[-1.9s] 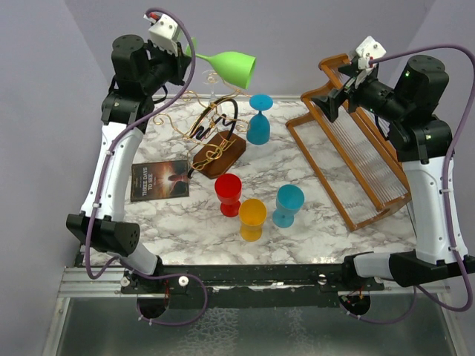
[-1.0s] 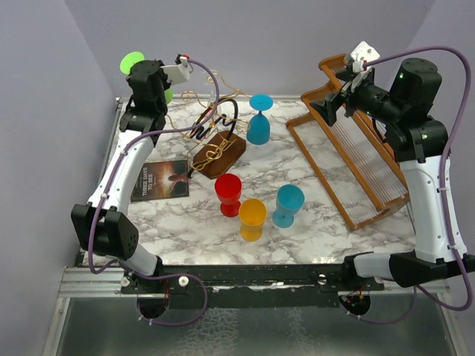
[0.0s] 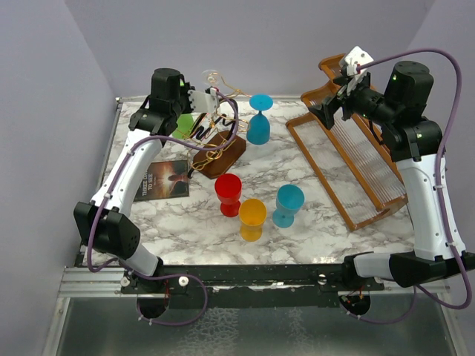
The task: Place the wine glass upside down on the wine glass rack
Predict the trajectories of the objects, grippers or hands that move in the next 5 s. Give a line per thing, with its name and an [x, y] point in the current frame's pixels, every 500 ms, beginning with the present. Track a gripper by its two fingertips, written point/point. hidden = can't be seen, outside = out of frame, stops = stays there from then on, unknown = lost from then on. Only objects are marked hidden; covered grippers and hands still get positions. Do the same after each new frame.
green wine glass: [180, 119] [189, 119] [195, 117] [195, 117] [196, 118] [194, 119] [191, 121] [188, 123] [188, 126] [188, 125] [189, 122]
robot's left gripper: [172, 91]/[172, 92] [190, 95]/[190, 95] [191, 89]/[191, 90] [191, 88]/[191, 89] [193, 90]/[192, 90] [187, 89]/[187, 89] [186, 93]/[186, 93] [184, 96]/[184, 96] [185, 99]/[185, 100] [186, 100]/[187, 103] [188, 100]/[189, 106]
robot's right gripper: [309, 107]/[333, 80] [309, 109]/[332, 83] [310, 111]/[333, 85] [310, 111]/[333, 85] [309, 111]/[333, 85] [309, 112]/[333, 86] [309, 112]/[332, 87] [309, 112]/[332, 87] [309, 114]/[332, 89] [309, 120]/[331, 95] [305, 143]/[322, 118]

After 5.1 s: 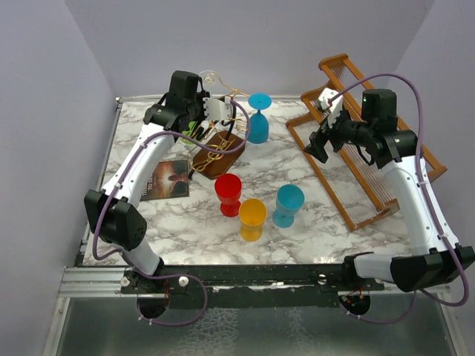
teal wine glass: [288, 205] [288, 205] [288, 205] [289, 203] [305, 144] [303, 87] [291, 92] [289, 93] [282, 94] [276, 88] [271, 82]
robot's left gripper: [187, 99]/[188, 107] [183, 94]/[187, 112] [170, 77]/[186, 105] [169, 74]/[189, 101] [180, 57]/[209, 77] [234, 67]/[251, 75] [258, 82]/[270, 87] [261, 86]/[263, 87] [249, 82]/[249, 82] [218, 63]/[218, 64] [231, 55]/[231, 55]
robot's right gripper: [303, 149]/[319, 125] [293, 179]/[301, 155] [292, 197]/[296, 182] [291, 187]/[291, 186] [314, 125]/[314, 124] [319, 74]/[320, 73] [306, 79]/[307, 78] [305, 80]/[306, 79] [299, 88]/[306, 81] [299, 99]/[327, 71] [340, 83]/[376, 65]

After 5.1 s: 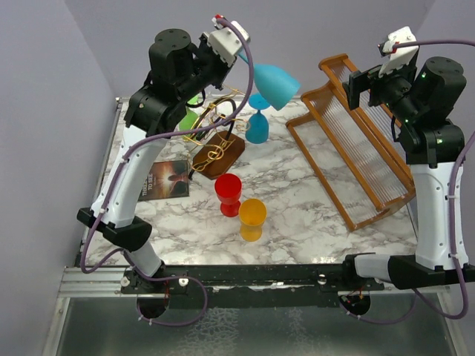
teal wine glass: [269, 81] [276, 113] [275, 143] [261, 150] [250, 145] [242, 142] [238, 138] [238, 136] [240, 137] [242, 142] [244, 148]
robot's left gripper: [234, 54]/[234, 54] [268, 93]/[269, 94] [268, 119]/[269, 119] [256, 121]/[256, 122] [242, 121]/[242, 121] [233, 120]/[234, 120] [231, 116]/[231, 117] [233, 114]/[234, 115] [240, 114]/[241, 115] [248, 125]/[248, 125] [243, 128]/[244, 130]
robot's right gripper: [344, 82]/[380, 66] [350, 91]/[385, 76] [346, 93]/[380, 77] [343, 94]/[377, 77] [340, 96]/[372, 79] [339, 96]/[370, 80] [337, 97]/[368, 80] [337, 98]/[368, 81] [337, 98]/[367, 82] stops

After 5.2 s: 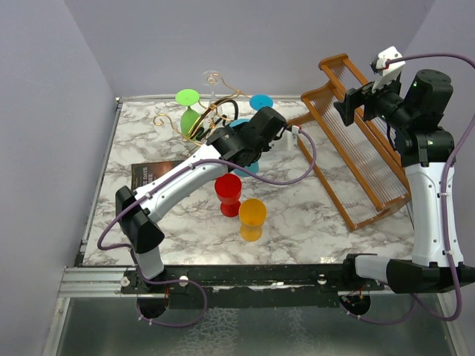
yellow wine glass: [252, 219] [252, 219] [252, 219] [252, 219] [252, 219] [256, 220] [269, 220] [284, 161] [296, 108] [290, 105] [286, 106]
robot's left gripper: [244, 130]/[244, 133] [244, 128]/[246, 140] [218, 112]/[231, 139] [145, 92]/[177, 108] [140, 86]/[172, 100] [145, 87]/[176, 101] [156, 88]/[185, 101] [172, 86]/[198, 98] [213, 85]/[229, 95] [239, 98]/[250, 103] [249, 102]/[253, 103]
robot's right gripper: [335, 102]/[365, 86] [335, 106]/[364, 88] [304, 135]/[322, 112] [262, 197]/[263, 170] [254, 210]/[252, 192] [250, 206]/[250, 204] [270, 200]/[270, 199] [313, 143]/[314, 142] [311, 92]/[312, 91] [304, 88]/[305, 87] [302, 89]/[303, 88]

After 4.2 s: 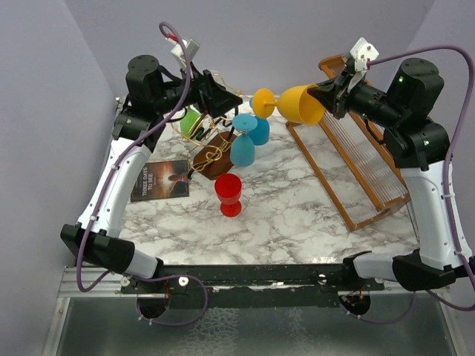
yellow wine glass: [292, 105] [289, 105] [285, 106] [283, 109] [266, 110] [203, 82] [171, 107] [145, 138] [152, 148] [158, 146] [163, 143]
robot's left gripper: [226, 88]/[241, 98] [243, 101]/[253, 105] [250, 102]/[253, 103] [253, 104]/[254, 104] [237, 97]/[237, 97] [170, 62]/[170, 62] [122, 76]/[123, 77] [130, 108]/[130, 108] [151, 118]/[151, 119] [163, 119]/[163, 120] [169, 115]/[169, 116]
robot's right gripper: [308, 89]/[309, 88] [304, 88]/[305, 86] [301, 90]/[302, 89] [300, 92]/[301, 91] [296, 108]/[315, 83] [299, 123]/[318, 93] [285, 149]/[297, 121] [284, 154]/[296, 126] [284, 156]/[296, 127] stops

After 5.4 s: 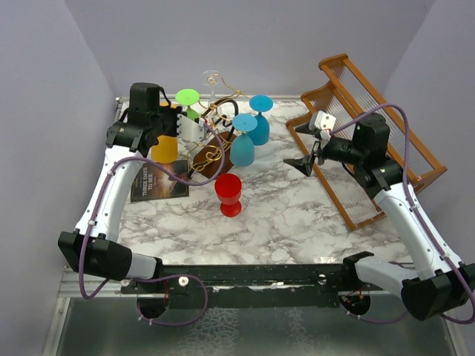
robot's left gripper: [168, 111]/[168, 112] [163, 107]/[164, 108] [159, 108]/[159, 109] [159, 115]/[159, 115] [162, 119]/[163, 120] [164, 122]/[165, 125] [168, 125]/[169, 133] [174, 105]/[186, 135] [153, 84]/[180, 107] [146, 80]/[175, 101] [150, 81]/[178, 102]
robot's right gripper: [284, 159]/[295, 130] [285, 160]/[295, 130] [285, 160]/[295, 130] [285, 160]/[295, 131] [285, 161]/[295, 131] [284, 161]/[295, 131] [285, 162]/[295, 132] [274, 182]/[275, 150] [247, 210]/[239, 184] [229, 208]/[224, 194] [236, 208]/[235, 207]

